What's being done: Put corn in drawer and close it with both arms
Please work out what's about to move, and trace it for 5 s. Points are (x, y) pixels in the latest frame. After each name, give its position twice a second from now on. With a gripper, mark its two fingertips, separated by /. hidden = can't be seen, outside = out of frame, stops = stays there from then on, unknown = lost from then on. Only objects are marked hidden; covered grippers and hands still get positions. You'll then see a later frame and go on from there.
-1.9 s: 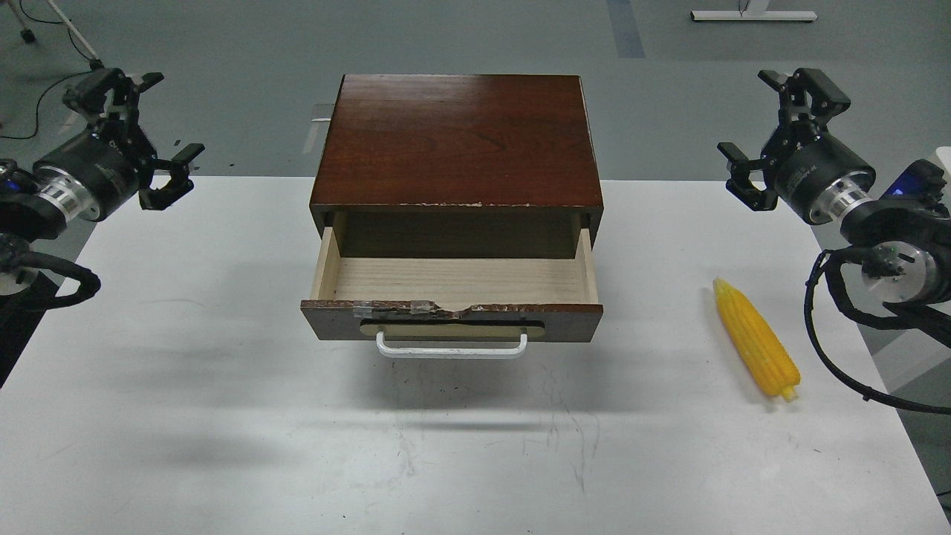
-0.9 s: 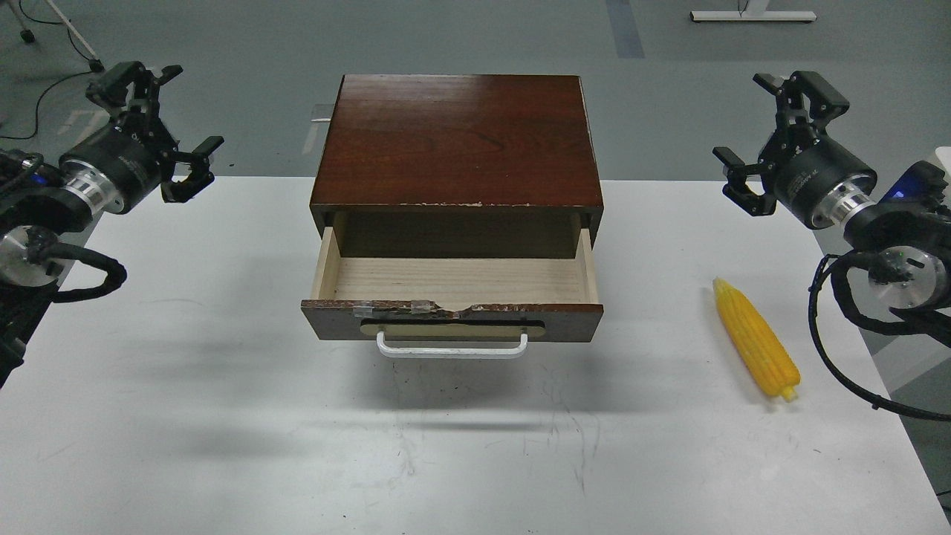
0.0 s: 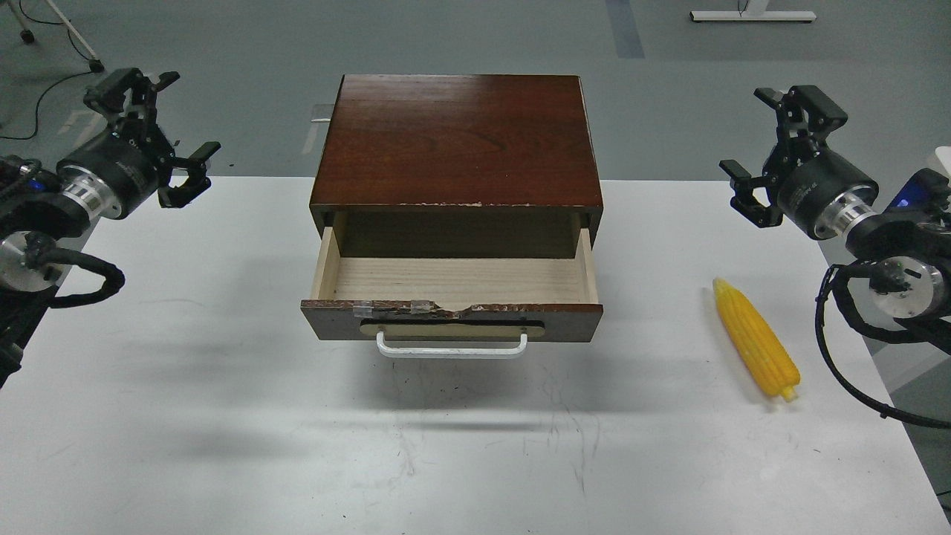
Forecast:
yellow corn cob: (756, 339) (756, 339) (756, 339) (756, 339) (752, 340) (751, 281) (689, 133) (451, 238) (442, 255) (453, 257) (453, 288)
robot's left gripper: (162, 62)/(204, 126) (165, 63)/(206, 127) (162, 62)/(206, 125) (162, 74)/(205, 136) (154, 73)/(197, 136) (147, 67)/(192, 129) (144, 66)/(190, 128) (131, 63)/(178, 126) (110, 68)/(157, 131) (114, 72)/(161, 134) (121, 73)/(168, 135)
robot's right gripper: (766, 84)/(731, 150) (765, 86)/(739, 150) (777, 146)/(806, 181) (765, 290)/(819, 287) (723, 314)/(765, 308) (718, 310)/(718, 310) (658, 55)/(658, 55) (456, 253)/(450, 213) (435, 275)/(435, 200) outside outside

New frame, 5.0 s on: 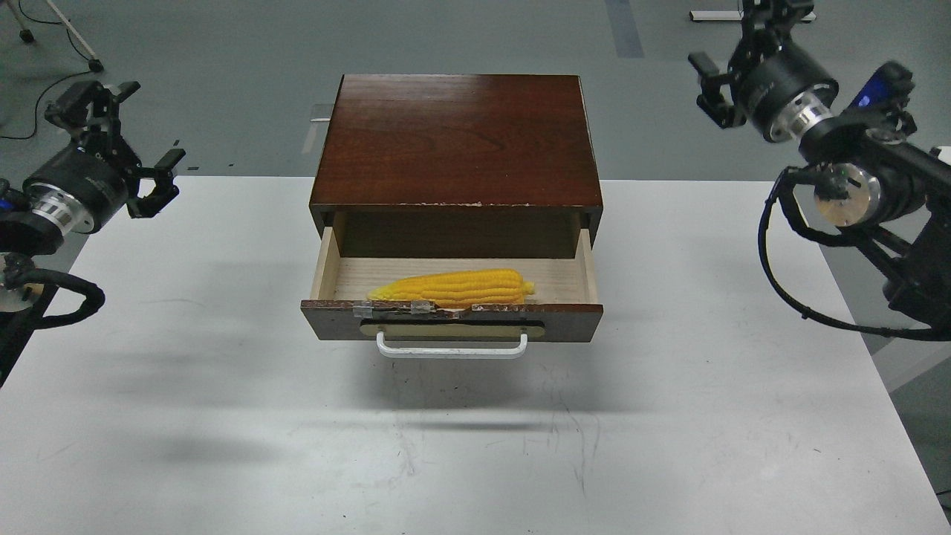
yellow corn cob: (453, 288) (453, 291) (453, 291) (453, 291) (453, 291) (453, 291) (453, 275) (452, 254) (453, 237) stops
wooden drawer with white handle: (452, 284) (452, 284) (452, 284) (452, 284) (452, 284) (452, 284) (453, 273) (453, 258) (453, 251) stops
robot's left gripper: (121, 73)/(168, 135) outside/(109, 18) (396, 160)/(396, 160) (491, 316)/(491, 316) (482, 397)/(482, 397) (452, 373)/(452, 373) (435, 345)/(435, 345) (455, 316)/(455, 316) (454, 285)/(454, 285) (446, 301)/(446, 301) (434, 303)/(434, 303)
robot's right gripper: outside/(700, 7) (750, 103)/(716, 165) (756, 152)/(725, 210) (783, 189)/(757, 245) (782, 197)/(757, 252) (775, 201)/(751, 256) (768, 206)/(744, 260) (766, 206)/(743, 260) (775, 208)/(751, 262) stops

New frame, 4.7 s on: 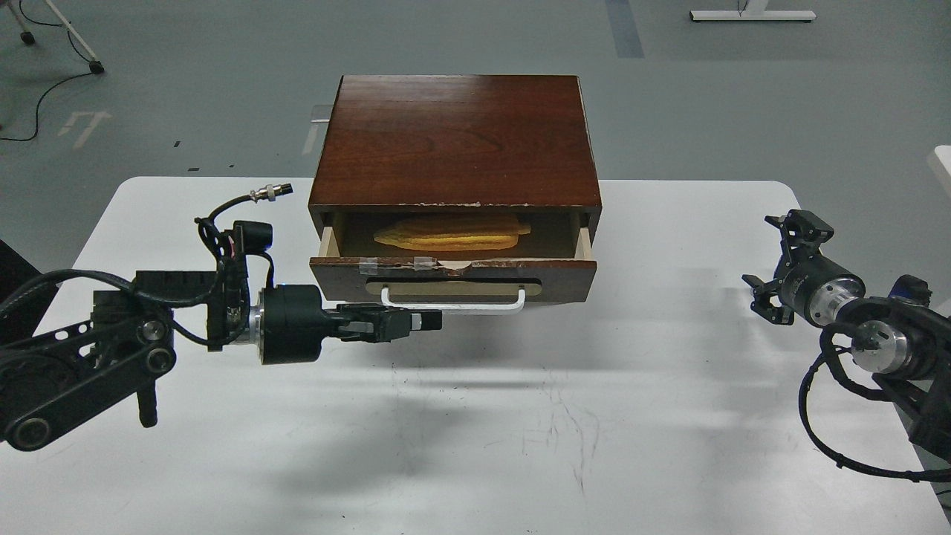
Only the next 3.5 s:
wooden drawer with white handle: (453, 250) (453, 246) (453, 242) (454, 234) (455, 218) (455, 217) stops
robot's left gripper: (439, 309)/(439, 309) (429, 304)/(429, 304) (435, 318)/(435, 318) (435, 290)/(435, 290) (461, 260)/(461, 260) (455, 256)/(455, 256) (448, 244)/(448, 244) (456, 190)/(438, 208)
robot's right gripper: (776, 212)/(753, 266) (776, 212)/(752, 266) (774, 213)/(750, 266) (770, 214)/(747, 267) (781, 216)/(758, 269) (779, 219)/(756, 272) (779, 221)/(756, 274) (779, 231)/(757, 284)

